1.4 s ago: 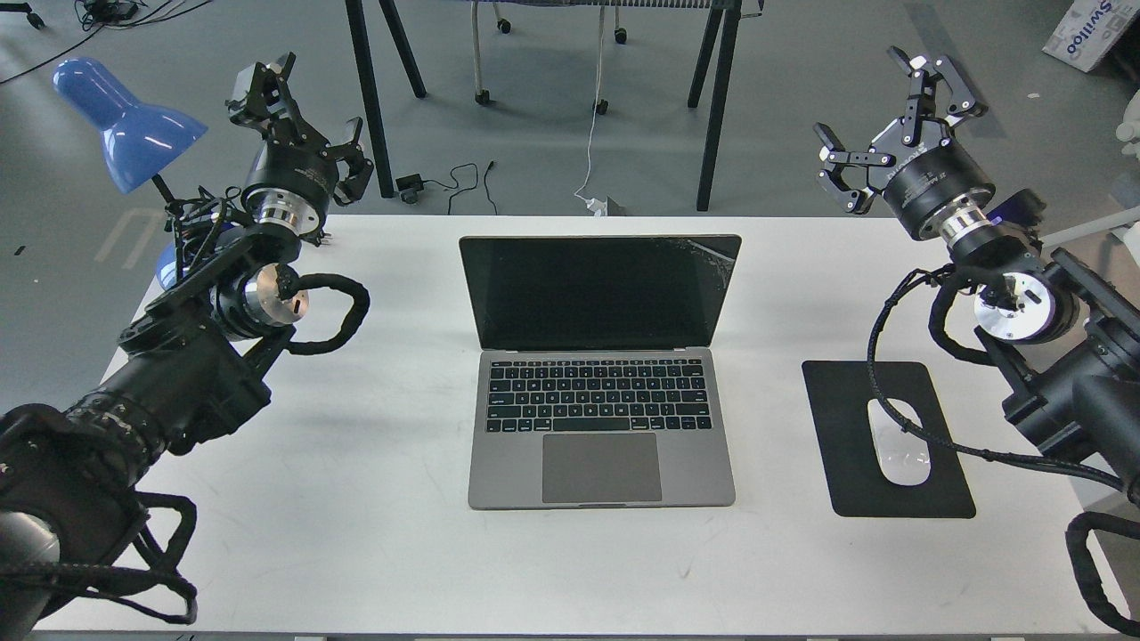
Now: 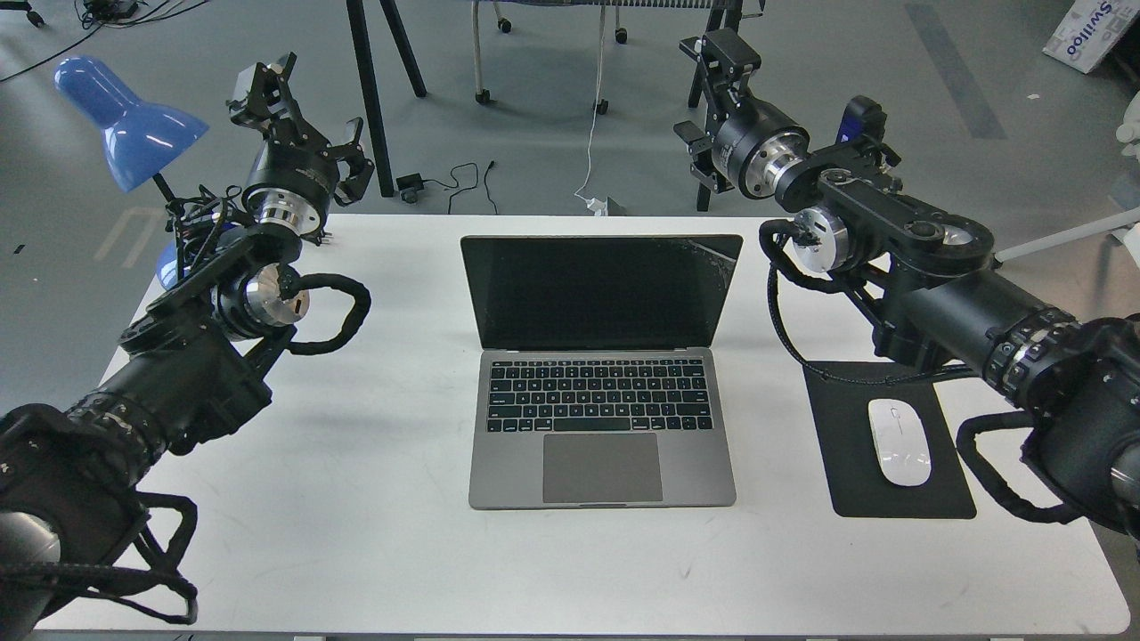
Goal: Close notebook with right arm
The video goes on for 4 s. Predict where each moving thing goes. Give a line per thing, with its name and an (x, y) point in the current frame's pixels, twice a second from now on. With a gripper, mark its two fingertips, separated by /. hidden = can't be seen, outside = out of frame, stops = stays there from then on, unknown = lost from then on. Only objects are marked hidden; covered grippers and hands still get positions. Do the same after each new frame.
gray laptop: (600, 370) (600, 370) (600, 372) (600, 382) (600, 415) (600, 427) stops
robot's right gripper: (689, 42)/(684, 118) (655, 85)/(673, 150) (625, 114)/(650, 175) (605, 144)/(630, 206) (594, 243)/(627, 296) (585, 343)/(625, 390) (619, 391)/(659, 435) (619, 392)/(658, 438) (689, 132)/(690, 201)

